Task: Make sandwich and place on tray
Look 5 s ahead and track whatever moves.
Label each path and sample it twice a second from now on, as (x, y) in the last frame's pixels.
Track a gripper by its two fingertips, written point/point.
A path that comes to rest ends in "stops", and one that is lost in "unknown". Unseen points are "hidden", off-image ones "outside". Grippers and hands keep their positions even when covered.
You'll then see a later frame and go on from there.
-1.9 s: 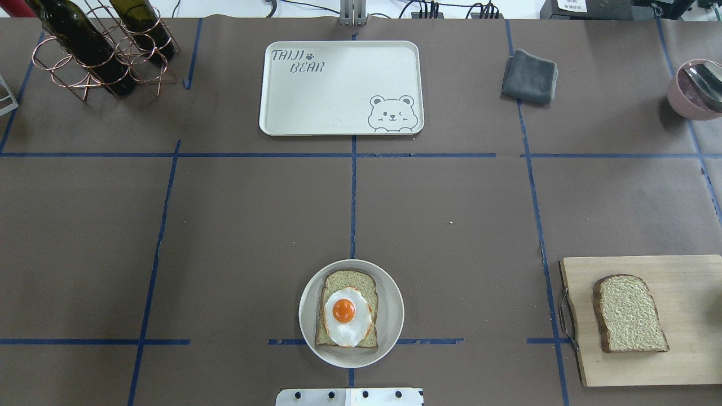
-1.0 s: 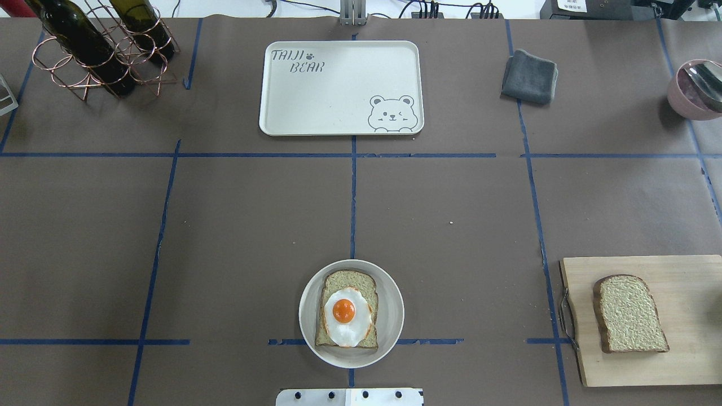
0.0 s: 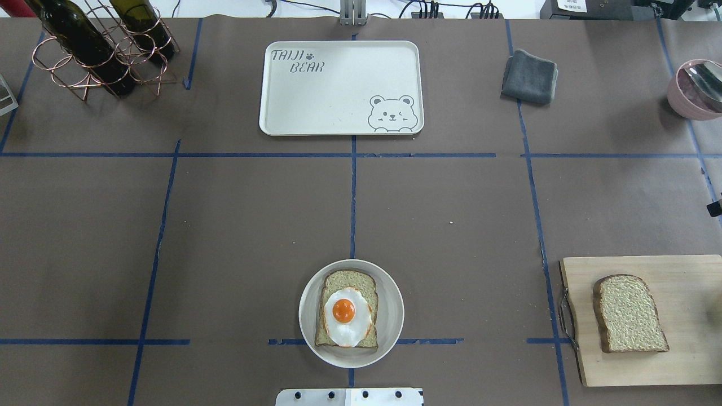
bread slice: (630, 314) (630, 314) (630, 314) (630, 314) (630, 314) (630, 314) (630, 314) (630, 316) (625, 322) (577, 308) (509, 302)
robot's right gripper: (711, 214)/outside (667, 254)/(707, 257) (635, 284)/(675, 287) (631, 297)/(665, 300) (643, 308)/(664, 309) (643, 310)/(664, 312) (644, 313)/(660, 314) (647, 316)/(651, 316) (645, 318)/(648, 318) (609, 309)/(611, 309) (491, 292)/(493, 293)

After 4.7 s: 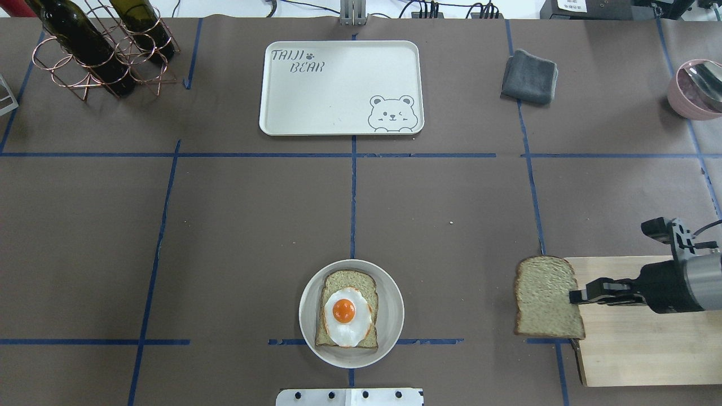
bread slice: (548, 298) (481, 304) (413, 311) (345, 318) (344, 314) stops
robot's left gripper: outside outside outside outside outside outside outside (50, 202)/(75, 205) (205, 254)/(232, 250) (271, 298)/(289, 295) (288, 314)/(305, 312)
robot's right gripper: (566, 297)/(567, 297) (437, 296)/(438, 297) (375, 321)/(378, 321) (368, 320)/(370, 321) (371, 310)/(373, 311) (374, 311)/(376, 312) (366, 294)/(396, 304) (432, 246)/(468, 264) (494, 209)/(529, 232) stops

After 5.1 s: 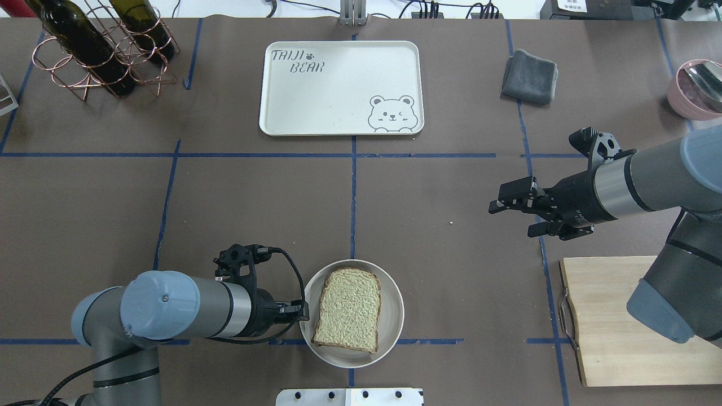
bread slice: (347, 310) (347, 310) (347, 310) (350, 314) (357, 300) (374, 259) (390, 218) (379, 153) (357, 100) (346, 84) (344, 83)
round white plate: (351, 314) (351, 314) (351, 314) (352, 316) (360, 303) (374, 264) (388, 225) (376, 159) (355, 107) (346, 91) (344, 90)
bread slice: hidden hidden hidden hidden hidden hidden (395, 210) (378, 160) (357, 108) (346, 92) (344, 91)
robot's left gripper: (291, 316)/(308, 314) (299, 326)/(314, 324) (304, 326)/(314, 325) (306, 325)/(314, 325) (310, 324)/(312, 324) (325, 320)/(327, 320) (346, 269)/(348, 267) (354, 184)/(356, 182) (326, 129)/(327, 127) (322, 121)/(323, 119) (320, 119)/(322, 117)
robot's right gripper: (492, 210)/(527, 231) (490, 209)/(526, 230) (490, 209)/(525, 230) (490, 209)/(525, 230) (490, 208)/(525, 230) (491, 211)/(526, 232) (502, 210)/(537, 232) (521, 199)/(556, 224) (538, 183)/(572, 210) (545, 183)/(579, 210) (547, 184)/(580, 211)

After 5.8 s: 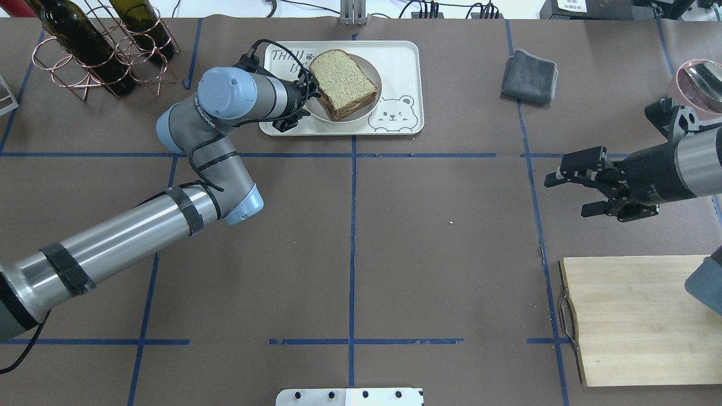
robot's left gripper: (308, 111)/(318, 94) (281, 101)/(292, 86) (192, 123)/(209, 113) (25, 107)/(58, 113) outside outside outside outside outside outside outside
robot's right gripper: (547, 183)/(580, 210) (552, 178)/(586, 206) (605, 175)/(640, 196) (696, 158)/outside outside outside outside outside outside outside outside

